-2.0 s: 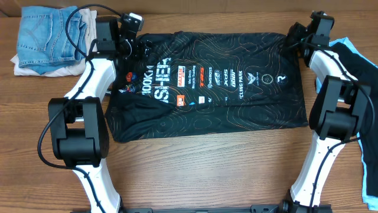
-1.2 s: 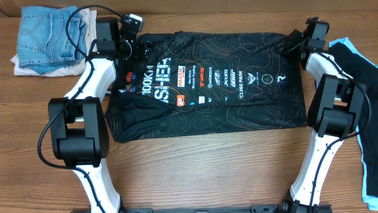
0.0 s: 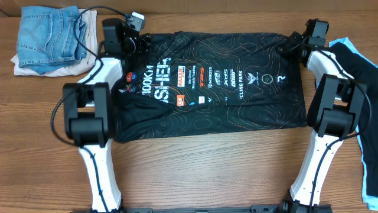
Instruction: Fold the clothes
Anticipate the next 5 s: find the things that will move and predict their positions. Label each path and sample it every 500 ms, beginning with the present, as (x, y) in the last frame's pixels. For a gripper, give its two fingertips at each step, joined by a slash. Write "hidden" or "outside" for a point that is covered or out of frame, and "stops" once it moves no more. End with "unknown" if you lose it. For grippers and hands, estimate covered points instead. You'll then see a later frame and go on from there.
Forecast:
black printed jersey: (207, 85) (207, 85) (207, 85) (207, 85) (207, 86) (206, 88) (206, 92) (207, 95) stops
robot's left gripper: (133, 31)/(151, 37) (129, 29)/(145, 34) (129, 37)/(145, 41) (135, 37)/(138, 37) (136, 34)/(136, 34) (130, 38)/(130, 38) (122, 52)/(122, 52) (121, 70)/(121, 70) (114, 81)/(116, 81) (113, 67)/(129, 68) (151, 49)/(170, 56)
robot's right gripper: (292, 44)/(292, 44) (292, 45)/(292, 45) (292, 45)/(292, 45) (292, 45)/(292, 45) (292, 46)/(292, 46) (295, 53)/(296, 54) (305, 55)/(305, 55) (306, 62)/(306, 62) (312, 71)/(313, 72) (307, 67)/(317, 78) (297, 64)/(309, 75)

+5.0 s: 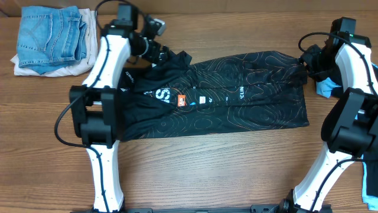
robot's left gripper: (150, 50)/(168, 57) (158, 40)/(175, 49) (163, 46)/(176, 54) (164, 52)/(175, 58) (169, 55)/(170, 56) (169, 51)/(169, 51) (165, 55)/(165, 55) (157, 50)/(168, 56) (166, 49)/(176, 55) (167, 51)/(177, 57) (169, 58)/(175, 62)

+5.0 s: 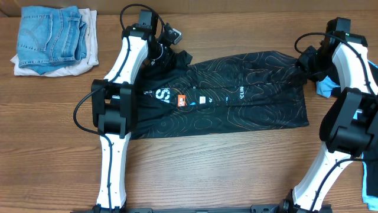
robot's left gripper: (169, 59)/(175, 62) (172, 56)/(172, 56) (169, 58)/(169, 58) (165, 78)/(165, 78) (167, 93)/(174, 94) (160, 88)/(161, 88) (153, 71)/(165, 73) (158, 75)/(159, 75) (140, 83)/(140, 83) (116, 83)/(136, 82) (142, 65)/(156, 66)

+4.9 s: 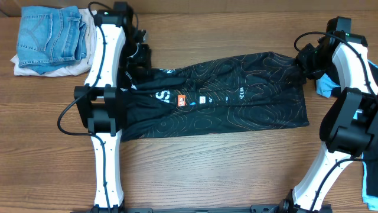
robot's left gripper: (138, 67)/(152, 67) (146, 66)/(160, 67) (151, 72)/(158, 72) (154, 76)/(154, 76) (154, 79)/(159, 78) (153, 78)/(164, 78) (158, 79)/(171, 80) (157, 78)/(169, 80) (164, 83)/(164, 83) (162, 77)/(171, 80) (170, 82)/(172, 83)

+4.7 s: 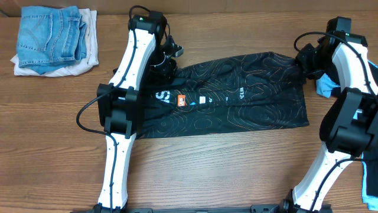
robot's left gripper: (162, 77)/(172, 81) (172, 84)/(172, 84) (164, 75)/(177, 86) (169, 82)/(174, 88) (172, 99)/(172, 99) (171, 96)/(186, 110) (165, 83)/(184, 92) (152, 74)/(173, 78) (143, 74)/(166, 76) (151, 81)/(166, 82) (158, 84)/(158, 84)
robot's right gripper: (292, 65)/(299, 72) (292, 65)/(299, 72) (292, 65)/(299, 72) (292, 65)/(299, 72) (292, 65)/(299, 72) (292, 65)/(299, 72) (292, 65)/(299, 72) (287, 63)/(294, 70) (275, 62)/(283, 68) stops

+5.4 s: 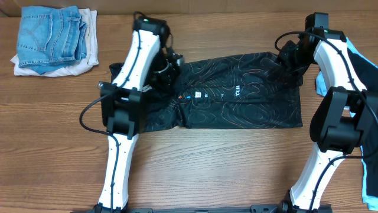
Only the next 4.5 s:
robot's left gripper: (171, 92)/(171, 92) (153, 90)/(153, 90) (144, 88)/(169, 93) (148, 89)/(148, 89) (150, 99)/(151, 99) (149, 97)/(149, 97) (145, 84)/(146, 84) (146, 82)/(150, 82) (147, 72)/(164, 75) (108, 70)/(134, 66)
robot's right gripper: (275, 62)/(283, 69) (278, 66)/(287, 73) (278, 63)/(288, 70) (283, 73)/(283, 73) (282, 74)/(282, 74) (284, 79)/(284, 79) (286, 79)/(286, 79) (294, 80)/(294, 80) (302, 55)/(316, 68) (302, 58)/(318, 72)

